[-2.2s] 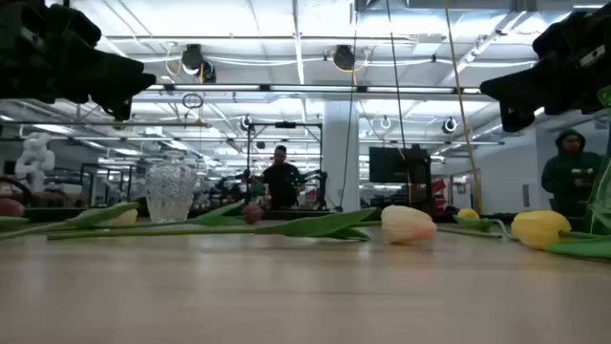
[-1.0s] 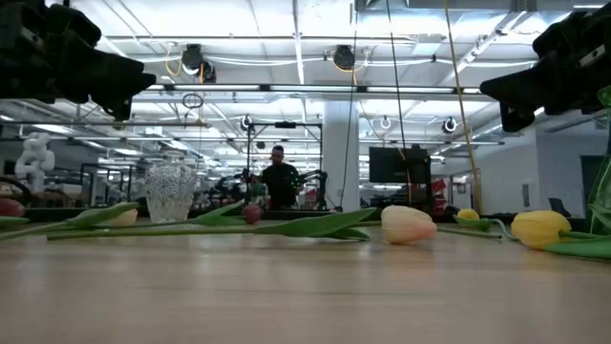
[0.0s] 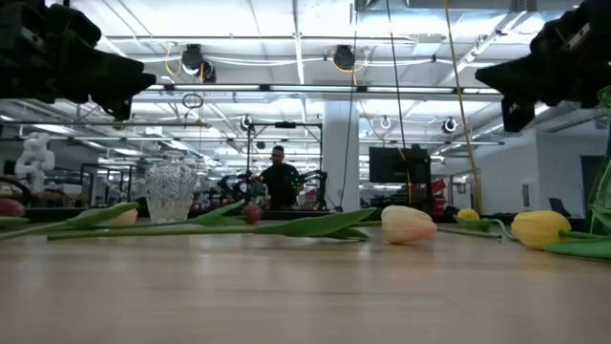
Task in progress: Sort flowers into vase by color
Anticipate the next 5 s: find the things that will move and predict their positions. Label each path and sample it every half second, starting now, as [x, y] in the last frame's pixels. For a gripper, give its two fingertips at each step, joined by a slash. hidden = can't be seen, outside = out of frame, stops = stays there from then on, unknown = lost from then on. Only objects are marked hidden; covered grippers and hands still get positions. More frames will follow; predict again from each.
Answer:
yellow tulip: [480, 224] [480, 224] [480, 224] [480, 224] [480, 224] [480, 224] [480, 224] [481, 224] [487, 225] [487, 183] [483, 113]
robot's right gripper: [476, 74]/[476, 74] [459, 15]/[459, 15] outside [454, 35]/[455, 35] [447, 68]/[465, 76] [451, 136]/[485, 134] [463, 206]/[501, 210] [468, 232]/[495, 233] [480, 232]/[481, 232] [452, 171]/[452, 171] [419, 53]/[419, 53]

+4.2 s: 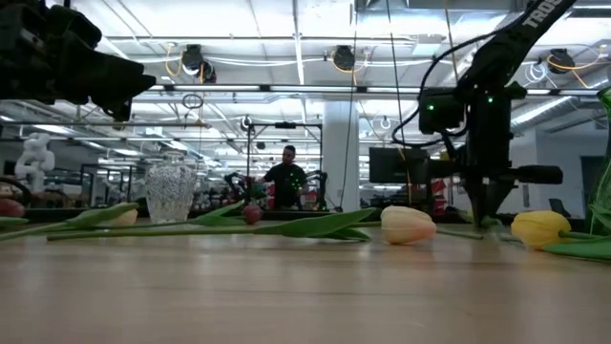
yellow tulip: [490, 225] [485, 155] [481, 85] [485, 27] [542, 9] [593, 9] [598, 15] [603, 20] [606, 22] [604, 16] [602, 10]
robot's right gripper: [479, 223]/[480, 223] [435, 116]/[435, 116] [419, 24]/[419, 24] outside outside outside outside outside outside [578, 23]/[576, 25] [585, 17]/[573, 34]

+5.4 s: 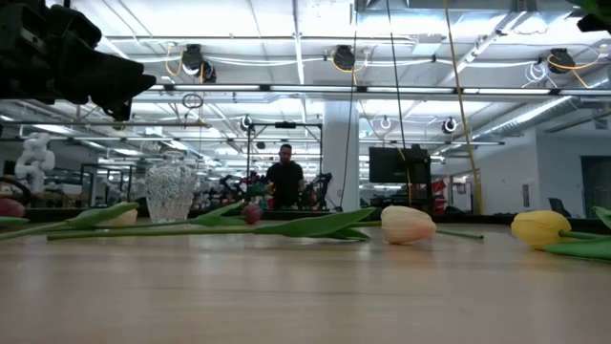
robot's left gripper: [155, 81]/[142, 69] [155, 81]/[142, 69] [155, 81]/[142, 69] [155, 80]/[142, 69] [155, 80]/[142, 69] [155, 79]/[142, 67] [156, 63]/[144, 49] [153, 85]/[151, 73] [174, 96]/[179, 85] [216, 89]/[227, 77] [255, 95]/[269, 83]
robot's right gripper: [605, 4]/[585, 26] outside outside outside outside outside [420, 55]/[420, 55] [407, 62]/[407, 62] [410, 91]/[410, 91] [438, 92]/[438, 92] [439, 91]/[439, 91]

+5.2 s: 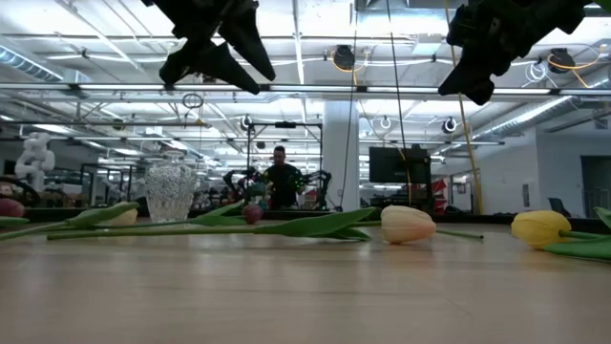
dark red tulip: [9, 214] [9, 214] [9, 214] [9, 214] [9, 214] [9, 214] [15, 215] [34, 197] [59, 147] [119, 79] [153, 59]
robot's left gripper: [261, 91]/[275, 78] [260, 93]/[274, 80] [255, 98]/[285, 68] [94, 149]/[133, 150] outside outside outside outside [5, 175]/[7, 175] [148, 66]/[149, 66] [165, 30]/[165, 30]

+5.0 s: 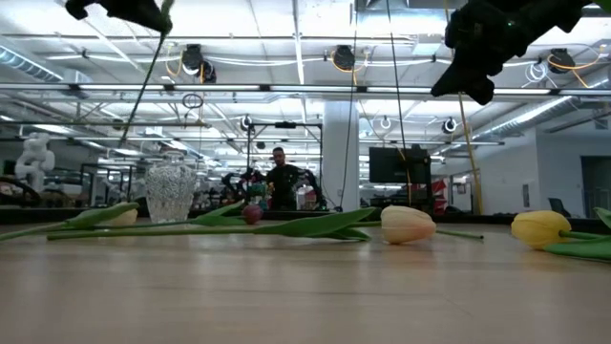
dark red tulip: [153, 59] [153, 53] [187, 49] [211, 48] [199, 58] [188, 84] [181, 111] [180, 115] [190, 126] [195, 125] [196, 125]
robot's left gripper: [165, 30]/[165, 30] [166, 19]/[167, 19] [212, 17]/[212, 17] [215, 18]/[215, 17] [200, 22]/[200, 22] [194, 63]/[194, 63] [187, 92]/[188, 92] [185, 98]/[186, 97] [180, 101]/[189, 97] [185, 78]/[194, 71] [192, 75]/[201, 64]
robot's right gripper: [431, 92]/[431, 92] [418, 90]/[418, 90] [411, 96]/[411, 96] stops

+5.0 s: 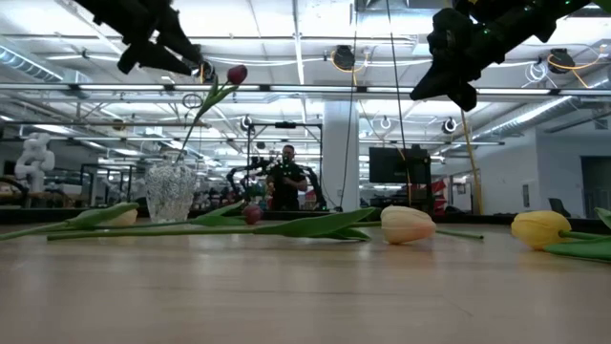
tulip with thin green stem: [396, 227] [396, 227] [396, 227] [396, 227] [396, 227] [396, 227] [396, 227] [396, 227] [395, 227] [391, 198] [384, 124]
robot's left gripper: [192, 75]/[201, 64] [213, 108]/[226, 97] [254, 123]/[269, 113] [266, 124]/[282, 114] [248, 103]/[263, 94] [235, 113]/[250, 102] [236, 112]/[250, 102] [237, 113]/[250, 102] [237, 112]/[250, 102] [239, 111]/[252, 99] [258, 96]/[271, 81]
robot's right gripper: [411, 96]/[411, 96] [413, 98]/[413, 98] [417, 103]/[417, 103] [421, 107]/[421, 107] [409, 144]/[409, 144] [406, 153]/[406, 153] [415, 186]/[420, 186] [404, 199]/[421, 201] [410, 226]/[424, 228] [417, 235]/[417, 235] [394, 155]/[394, 155]

